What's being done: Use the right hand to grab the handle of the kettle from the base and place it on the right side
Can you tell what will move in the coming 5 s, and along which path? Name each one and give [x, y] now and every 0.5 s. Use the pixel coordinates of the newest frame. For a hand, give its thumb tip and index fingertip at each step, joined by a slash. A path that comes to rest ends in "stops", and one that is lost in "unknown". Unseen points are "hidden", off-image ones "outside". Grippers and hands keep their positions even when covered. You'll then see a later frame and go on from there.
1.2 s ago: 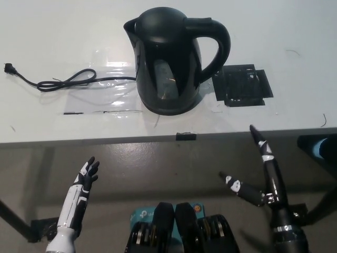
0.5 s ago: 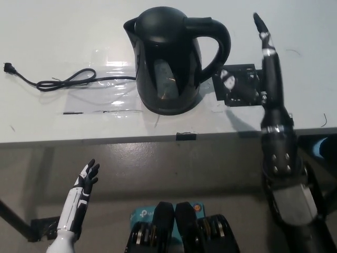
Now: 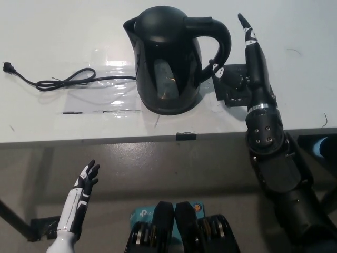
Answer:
black electric kettle: [172, 60] [172, 60] [172, 60] [170, 58] [167, 56] [180, 40] [209, 21] [248, 22] [266, 41] [264, 49] [256, 56]
left robot hand: [97, 180]/[93, 161] [98, 184]/[93, 163] [100, 186]/[94, 165] [101, 186]/[94, 164] [103, 185]/[94, 162] [106, 185]/[97, 161] [107, 188]/[99, 163] [108, 191]/[101, 166] [109, 192]/[102, 167] [110, 193]/[104, 169] [111, 194]/[108, 172]
right robot hand: [211, 61]/[240, 15] [207, 58]/[235, 12] [203, 55]/[229, 11] [209, 47]/[223, 20] [209, 37]/[214, 19] [222, 14]/[227, 6] [253, 0]/[260, 0] [291, 4]/[301, 0] [307, 13]/[318, 2] [300, 35]/[318, 19] [284, 73]/[315, 46]

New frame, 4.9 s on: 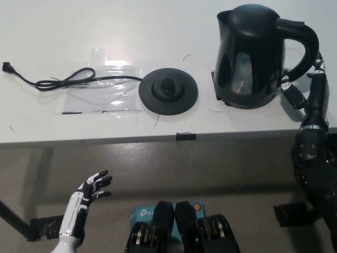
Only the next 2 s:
left robot hand: [111, 194]/[107, 171] [111, 195]/[110, 173] [110, 192]/[104, 169] [103, 184]/[94, 161] [97, 179]/[91, 159]
right robot hand: [285, 71]/[314, 47] [281, 82]/[315, 42] [280, 91]/[330, 48] [257, 131]/[303, 90] [218, 182]/[252, 129]

